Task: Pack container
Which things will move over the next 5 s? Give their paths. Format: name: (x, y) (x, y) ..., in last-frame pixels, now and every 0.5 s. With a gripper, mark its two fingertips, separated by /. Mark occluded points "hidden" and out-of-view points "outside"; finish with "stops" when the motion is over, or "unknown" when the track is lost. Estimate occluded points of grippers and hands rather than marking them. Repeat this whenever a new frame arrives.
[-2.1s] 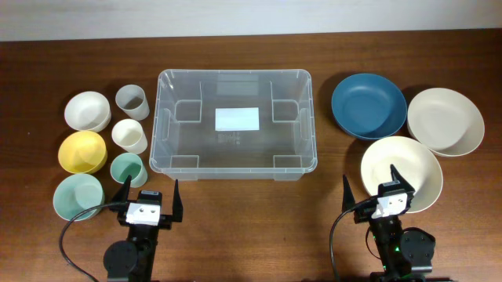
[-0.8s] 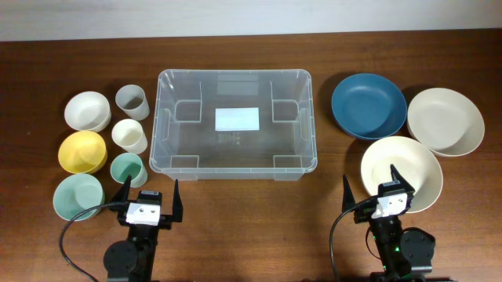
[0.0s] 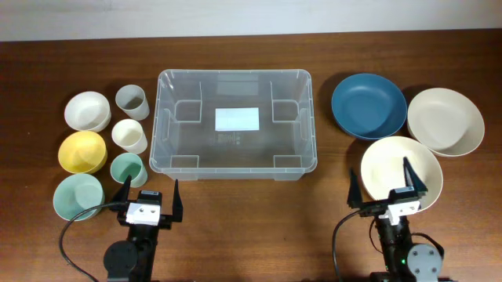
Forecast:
beige large bowl: (446, 122) (446, 122) (446, 122) (446, 122) (446, 122) (446, 122) (446, 122) (446, 122) (446, 122) (460, 121) (475, 89)
robot's right gripper: (354, 167)/(400, 159) (382, 141)/(437, 134) outside (499, 145)/outside (462, 125)/(480, 156) (455, 133)/(470, 165) (453, 140)/(464, 164) (458, 144)/(463, 156) (461, 148)/(464, 155) (473, 159)/(473, 159) outside

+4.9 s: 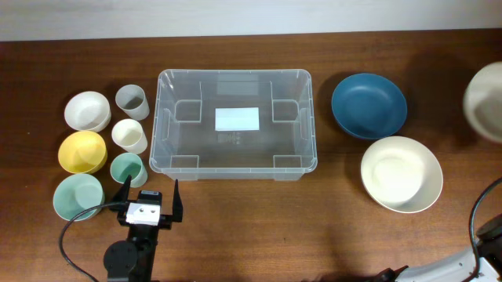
beige large bowl: (500, 103) (373, 33) (244, 81) (218, 112) (210, 129) (212, 134) stops
robot's right gripper: outside (398, 48)/(398, 48) (277, 80)/(277, 80) (253, 108)/(253, 108) (244, 123)/(244, 123) (245, 130)/(245, 130) (244, 129)/(245, 129) (236, 128)/(249, 130) (239, 98)/(266, 96) (406, 52)/(445, 71) (392, 99)/(425, 115)

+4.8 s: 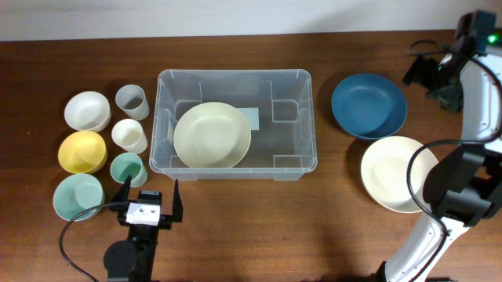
blue large bowl: (369, 107) (369, 107) (369, 107) (367, 98) (367, 96) (367, 95) (365, 95) (361, 95) (371, 74) (356, 43) (286, 55)
robot's right gripper: (404, 85)/(437, 105) (383, 110)/(414, 123) (384, 115)/(406, 124) (396, 114)/(397, 114) (431, 62)/(431, 62) (407, 87)/(427, 100) (378, 109)/(401, 120) (382, 111)/(386, 113) (393, 100)/(393, 100) (407, 48)/(407, 48) (284, 68)/(284, 68)

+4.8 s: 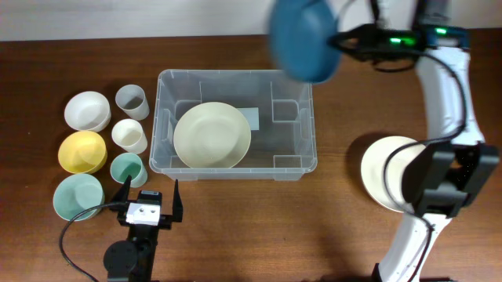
blue large bowl: (304, 38) (260, 82) (215, 127) (211, 132) (211, 134) stops
robot's right gripper: (328, 43)/(328, 43) (264, 92)/(264, 92) (247, 114)/(247, 114) (243, 120)/(243, 120) (240, 121)/(243, 121) (241, 121)/(241, 121) (239, 122)/(240, 122) (236, 123)/(239, 123) (224, 124)/(252, 123) (263, 89)/(300, 82) (414, 63)/(457, 84)

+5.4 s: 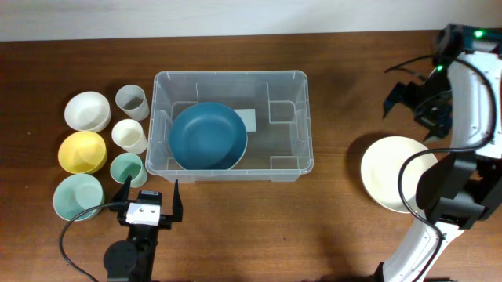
cream large bowl: (402, 174) (400, 174) (398, 174) (394, 164) (386, 139) (379, 115) (387, 107) (384, 107) (383, 108) (382, 108) (371, 103)
robot's right gripper: (384, 118)/(419, 139) (349, 138)/(375, 163) (347, 146)/(372, 171) (360, 144)/(363, 148) (369, 112)/(369, 112) (372, 65)/(372, 65) (403, 87)/(431, 108) (386, 123)/(410, 145) (384, 128)/(400, 145) (383, 125)/(397, 140) (388, 130)/(388, 131)

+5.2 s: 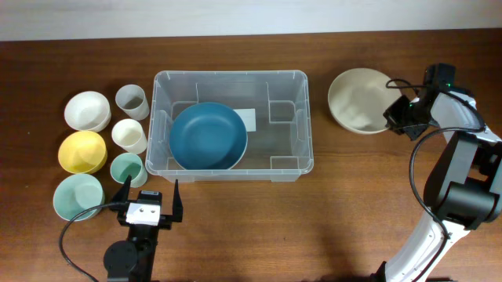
cream large bowl: (365, 101) (361, 60) (300, 70) (216, 110) (212, 117) (209, 125) (207, 132) (204, 134) (206, 135) stops
robot's right gripper: (387, 125)/(387, 125) (384, 74)/(384, 74) (300, 55)/(300, 55) (253, 108)/(253, 108) (249, 115)/(249, 115) (244, 125)/(244, 125) (244, 129)/(244, 129) (238, 132)/(240, 132) (230, 132)/(247, 133) (232, 131)/(246, 131) (254, 108)/(255, 108)

